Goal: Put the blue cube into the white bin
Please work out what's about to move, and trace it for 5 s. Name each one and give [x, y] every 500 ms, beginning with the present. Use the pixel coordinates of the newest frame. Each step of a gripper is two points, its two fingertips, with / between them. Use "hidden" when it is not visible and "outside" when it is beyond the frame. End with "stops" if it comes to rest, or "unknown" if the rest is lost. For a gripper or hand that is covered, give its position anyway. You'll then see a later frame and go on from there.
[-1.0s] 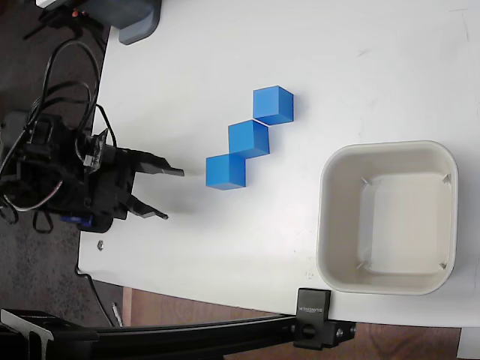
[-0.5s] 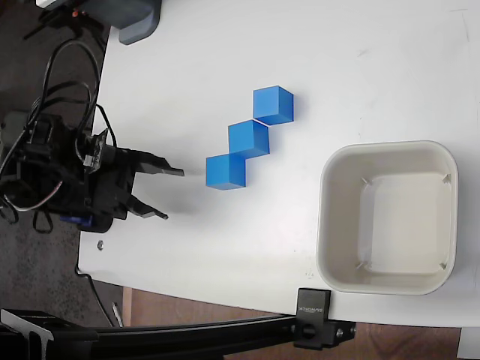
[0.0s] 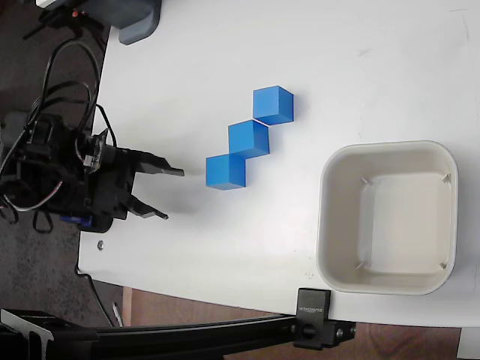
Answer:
blue cube: [226, 172] [226, 172] [226, 172] [226, 172] [226, 172] [226, 172] [226, 172] [226, 172] [226, 172] [217, 170] [213, 170]
black robot gripper: [184, 173]/[167, 218] [184, 173]/[167, 218] [184, 165]/[171, 211] [185, 157]/[175, 205] [185, 148]/[179, 199] [202, 148]/[193, 197] [212, 147]/[205, 194] [221, 148]/[215, 195] [226, 151]/[222, 193] [219, 153]/[219, 188] [216, 151]/[214, 190]

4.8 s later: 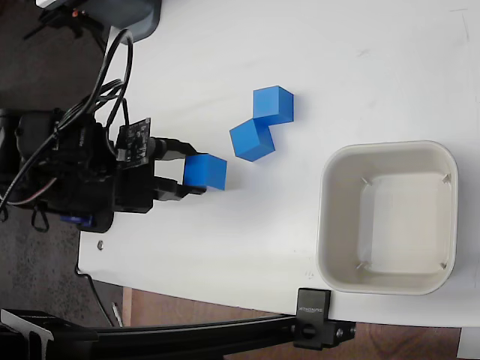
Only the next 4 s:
blue cube: [205, 173] [227, 165] [327, 206] [413, 227] [426, 206] [425, 200] stops
black robot gripper: [208, 155]/[205, 191] [229, 144]/[227, 189] [332, 183]/[328, 230] [352, 182]/[342, 244] [233, 146]/[225, 202] [189, 156]/[176, 205] [180, 172]/[163, 218] [182, 174]/[165, 218] [182, 168]/[167, 213]

